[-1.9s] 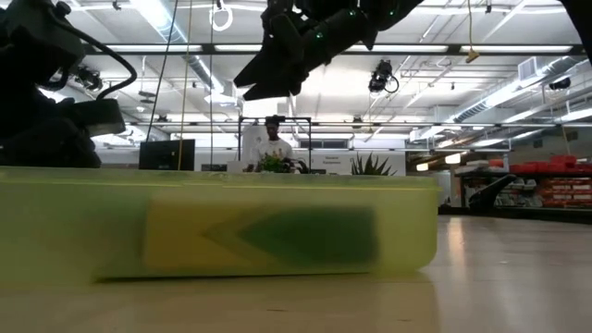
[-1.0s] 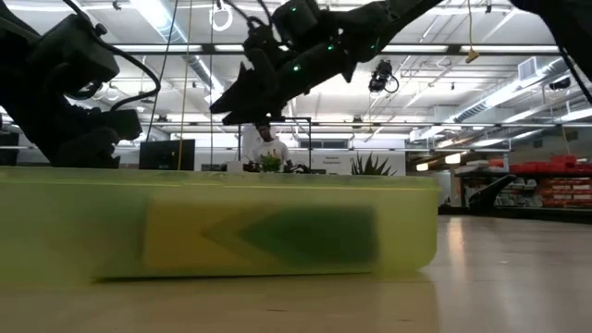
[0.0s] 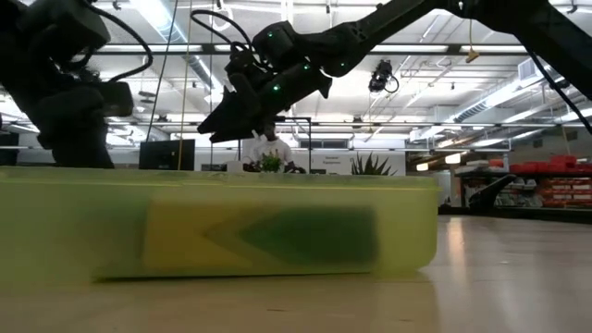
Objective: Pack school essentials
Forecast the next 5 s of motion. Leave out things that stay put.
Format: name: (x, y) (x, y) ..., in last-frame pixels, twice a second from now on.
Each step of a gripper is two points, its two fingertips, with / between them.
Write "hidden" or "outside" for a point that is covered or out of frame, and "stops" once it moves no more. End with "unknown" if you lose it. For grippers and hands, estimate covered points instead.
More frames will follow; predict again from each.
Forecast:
robot's left gripper: (117, 187)/(118, 186) (68, 183)/(68, 183) (37, 213)/(36, 213) (37, 220)/(37, 220) (41, 221)/(41, 221) (48, 220)/(47, 220) (55, 220)/(55, 220) (62, 219)/(61, 219) (64, 219)/(63, 219) (69, 218)/(68, 219) (71, 218)/(70, 218)
robot's right gripper: (200, 128)/(211, 139) (199, 127)/(211, 138) (199, 126)/(210, 137) (199, 127)/(210, 137) (203, 139)/(209, 148) (194, 141)/(201, 148) (189, 167)/(195, 173) (189, 186)/(193, 191) (200, 202)/(202, 201) (205, 206)/(207, 204) (205, 207)/(207, 204)

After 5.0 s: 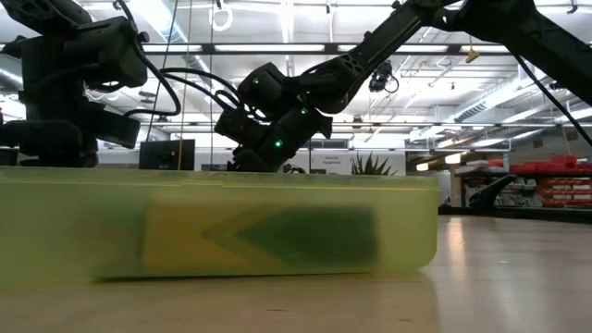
robot's left gripper: (71, 218)/(70, 218) (71, 218)/(71, 218) (71, 218)/(70, 218) (71, 218)/(70, 218) (71, 218)/(70, 218) (71, 218)/(70, 218) (72, 218)/(70, 218) (71, 217)/(66, 218) (88, 192)/(83, 192) (105, 163)/(103, 164) (105, 161)/(100, 163)
robot's right gripper: (205, 207)/(207, 204) (206, 206)/(207, 204) (206, 206)/(206, 205) (206, 206)/(206, 205) (206, 205)/(206, 204) (207, 206)/(207, 205) (207, 206)/(207, 205) (207, 206)/(207, 205) (208, 207)/(208, 206) (213, 213)/(214, 212) (219, 178)/(219, 178)

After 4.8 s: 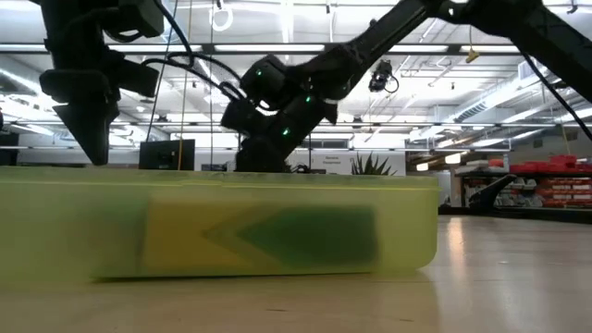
orange pencil: hidden hidden (205, 171) (211, 161) (218, 148) (225, 135) (227, 142) (228, 153) (228, 160) hidden hidden
robot's left gripper: (104, 161)/(101, 163) (108, 161)/(103, 163) (108, 161)/(102, 163) (106, 161)/(98, 163) (104, 162)/(96, 163) (104, 162)/(96, 163) (105, 162)/(99, 163) (106, 162)/(99, 163) (106, 162)/(99, 163) (93, 159)/(75, 150) (67, 148)/(64, 130)
robot's right gripper: (216, 199)/(216, 198) (238, 171)/(237, 171) (260, 172)/(259, 174) (281, 150)/(279, 153) (307, 119)/(304, 123) (322, 115)/(321, 121) (305, 116)/(305, 121) (323, 150)/(322, 154) (313, 142)/(312, 150) (313, 137)/(314, 146) (325, 126)/(325, 131)

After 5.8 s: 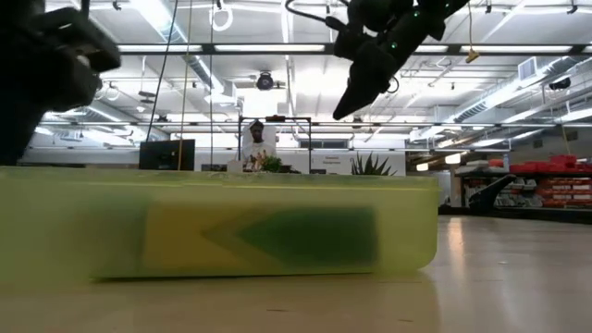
red eraser: hidden hidden hidden hidden hidden hidden hidden (70, 128) (102, 164) (97, 232) (96, 246)
robot's left gripper: outside/(15, 157) outside outside outside outside outside outside (79, 138)/(101, 123) (70, 155)/(109, 128) (19, 153)/(83, 111) outside
robot's right gripper: (335, 117)/(335, 119) (335, 107)/(336, 111) (335, 107)/(336, 110) (334, 105)/(334, 108) (334, 102)/(333, 106) (334, 102)/(333, 106) (333, 101)/(332, 105) (332, 101)/(332, 105) (332, 101)/(331, 104) (336, 102)/(335, 106) (342, 116)/(340, 120)

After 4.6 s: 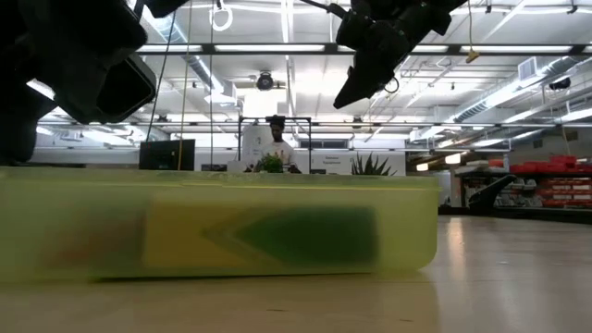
robot's left gripper: (18, 152)/(78, 111) outside (227, 12)/outside (238, 22)/(243, 5) (215, 23)/(220, 7) (213, 26)/(218, 11) (211, 30)/(216, 14) (190, 17)/(195, 1) (186, 23)/(192, 7) stops
robot's right gripper: (336, 101)/(335, 106) (348, 127)/(346, 131) (364, 157)/(360, 162) (373, 194)/(365, 197) (371, 198)/(370, 209) (384, 204)/(384, 218) (377, 196)/(378, 214) (375, 203)/(381, 218) (377, 207)/(382, 223) (378, 204)/(383, 222) (375, 199)/(380, 219)

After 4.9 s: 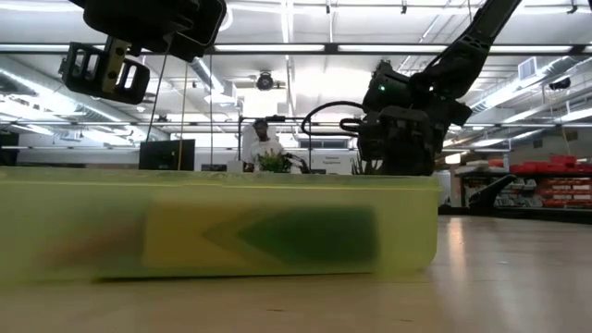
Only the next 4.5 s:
pale sticky note pad: hidden hidden hidden hidden hidden hidden hidden hidden (351, 173) (322, 148)
robot's left gripper: (185, 24)/(190, 10) (185, 24)/(190, 12) (185, 23)/(189, 13) (182, 30)/(186, 20) (183, 30)/(186, 21) (183, 29)/(186, 21) (183, 29)/(186, 21) (184, 27)/(185, 22) (182, 8)/(183, 5) (161, 23)/(161, 21)
robot's right gripper: (375, 200)/(381, 220) (373, 194)/(378, 215) (372, 190)/(377, 213) (371, 190)/(379, 213) (365, 183)/(374, 208) (366, 196)/(373, 212) (368, 210)/(368, 211) (363, 198)/(363, 198) (350, 159)/(350, 159) (331, 116)/(331, 116)

